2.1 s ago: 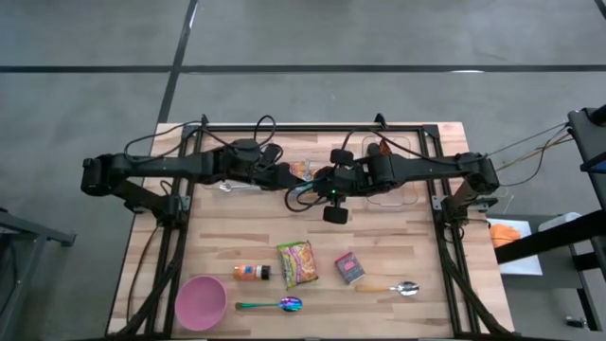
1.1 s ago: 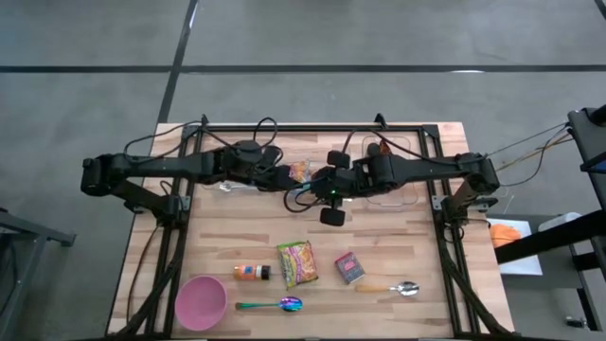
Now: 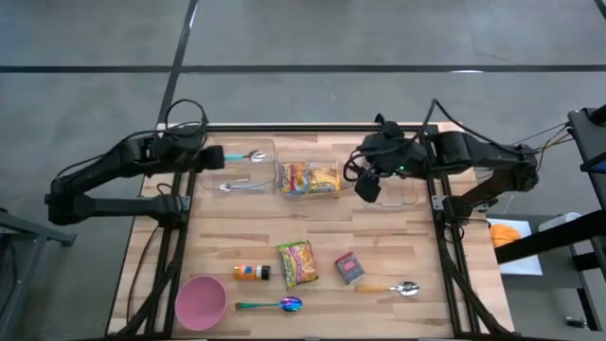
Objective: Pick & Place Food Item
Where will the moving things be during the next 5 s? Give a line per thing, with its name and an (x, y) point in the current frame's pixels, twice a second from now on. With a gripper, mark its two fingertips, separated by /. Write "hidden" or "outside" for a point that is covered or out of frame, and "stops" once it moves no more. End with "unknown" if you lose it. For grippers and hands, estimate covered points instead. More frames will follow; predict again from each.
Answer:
teal-handled spoon: (239, 156) (246, 170) (240, 170) (241, 171) (243, 171) (243, 171) (242, 169) (242, 170) stops
robot's left gripper: (220, 159)/(223, 158) (230, 172)/(232, 171) (226, 171)/(228, 171) (232, 170)/(234, 169) (230, 172)/(234, 171) (223, 175)/(230, 174) (222, 181)/(229, 181) (220, 180)/(227, 180) (217, 178)/(227, 179) (223, 164)/(236, 166) (256, 164)/(261, 167)
robot's right gripper: (349, 167)/(357, 150) (349, 170)/(357, 153) (351, 172)/(359, 155) (353, 173)/(360, 155) (353, 173)/(360, 155) (353, 173)/(360, 155) (353, 173)/(360, 155) (353, 173)/(360, 155) (353, 173)/(360, 155) (356, 178)/(364, 161) (361, 210)/(373, 200)

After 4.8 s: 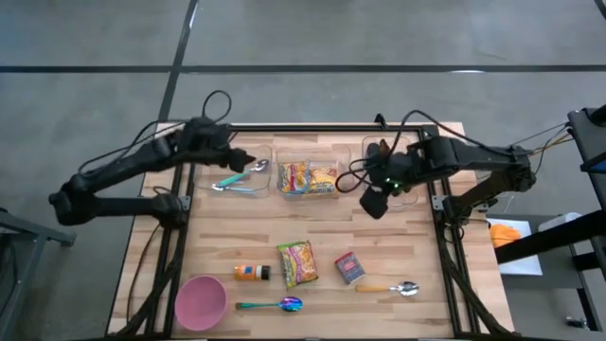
robot's left gripper: (248, 157)/(255, 159) (256, 173)/(261, 176) (257, 179)/(261, 184) (254, 183)/(258, 188) stops
robot's right gripper: (364, 198)/(374, 186) (357, 236)/(370, 226) (339, 258)/(353, 251) (336, 258)/(352, 249) (331, 262)/(353, 250) (332, 262)/(353, 249) (334, 271)/(355, 257) stops

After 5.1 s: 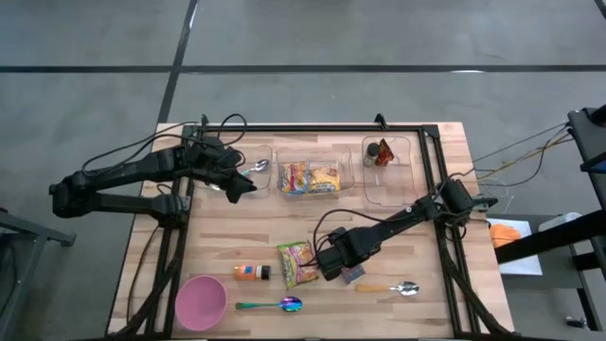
red-topped spice tin: (349, 268) (345, 261) (352, 218) (378, 182) (380, 174) (375, 173) (370, 172) (371, 170) (371, 172) (374, 172) (376, 177)
robot's left gripper: (253, 184)/(256, 189) (253, 184)/(256, 189) (253, 184)/(256, 189) (253, 184)/(256, 189) (252, 181)/(257, 186) (252, 180)/(257, 184) (252, 179)/(257, 184) (252, 178)/(257, 182) (259, 177)/(263, 180) stops
robot's right gripper: (337, 267)/(355, 257) (337, 263)/(351, 254) (336, 214)/(352, 208) (371, 176)/(387, 176) (374, 163)/(390, 162) (370, 166)/(385, 165) (365, 169)/(380, 167) (367, 165)/(383, 163) (366, 168)/(381, 164) (365, 171)/(379, 167) (369, 178)/(377, 169)

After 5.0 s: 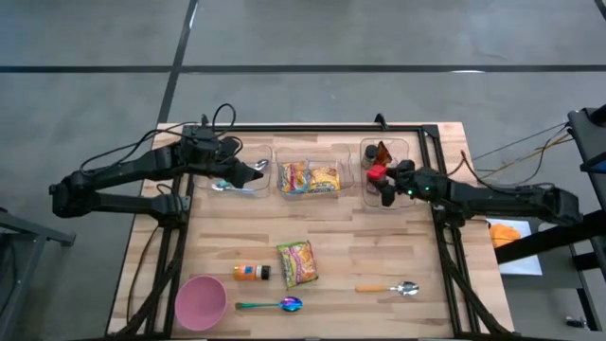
robot's left gripper: (260, 173)/(263, 176) (259, 171)/(264, 173) (259, 170)/(264, 172) (259, 170)/(264, 172) (259, 170)/(264, 172) (259, 170)/(264, 172) (259, 169)/(263, 172) (260, 169)/(264, 173) (262, 175)/(265, 179) (267, 197)/(269, 200) (277, 233)/(278, 237)
robot's right gripper: (369, 178)/(377, 169) (370, 179)/(376, 168) (368, 180)/(375, 169) (367, 180)/(373, 169) (367, 180)/(375, 167) (364, 174)/(373, 162) (367, 174)/(375, 163) (379, 186)/(380, 182) (378, 222)/(379, 215) (357, 236)/(358, 224) (362, 220)/(367, 209)

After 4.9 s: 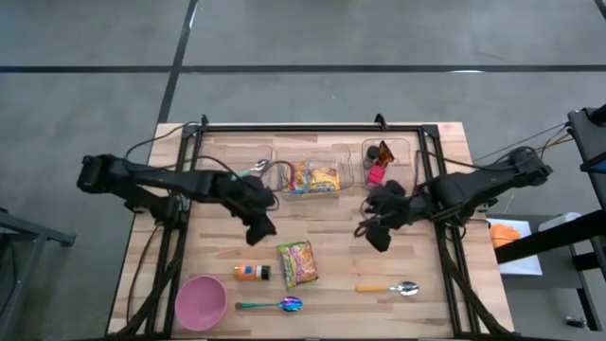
green noodle packet: (297, 264) (297, 264) (297, 264) (297, 264) (299, 262) (300, 261) (302, 262) (308, 245) (320, 205) (318, 163) (321, 160)
robot's left gripper: (274, 229)/(275, 234) (286, 235)/(288, 245) (288, 244)/(289, 255) (290, 243)/(292, 254) (294, 244)/(296, 255) (294, 249)/(295, 257) (294, 250)/(295, 251) (302, 235)/(302, 235) (311, 201)/(311, 201) (306, 150)/(306, 150) (311, 152)/(311, 152)
robot's right gripper: (360, 224)/(365, 213) (367, 222)/(371, 210) (384, 207)/(389, 196) (389, 201)/(393, 191) (388, 206)/(392, 194) (388, 206)/(391, 195) (388, 206)/(392, 195) (387, 207)/(391, 196) (387, 204)/(392, 193) (388, 198)/(393, 187) (388, 193)/(393, 183)

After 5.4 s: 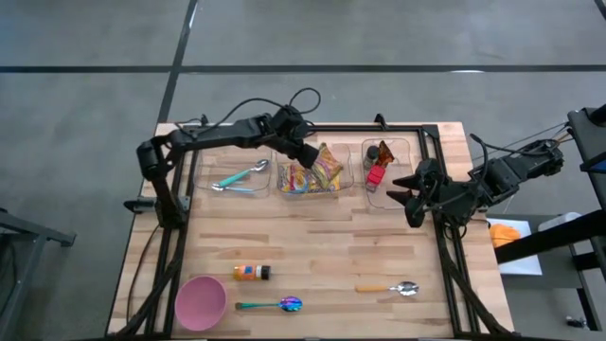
robot's left gripper: (315, 158)/(315, 158) (315, 162)/(315, 162) (308, 166)/(308, 166) (305, 169)/(305, 169) (303, 170)/(303, 170) (301, 168)/(305, 173) (300, 157)/(308, 168) (275, 197)/(275, 213) (264, 237)/(261, 255) (267, 254)/(264, 272) (267, 263)/(266, 281)
robot's right gripper: (387, 193)/(393, 183) (387, 193)/(392, 183) (387, 193)/(392, 183) (387, 193)/(392, 183) (387, 193)/(392, 183) (387, 193)/(392, 183) (387, 193)/(392, 183) (386, 193)/(392, 183) (383, 195)/(389, 185) (375, 201)/(380, 191) (379, 197)/(383, 187)

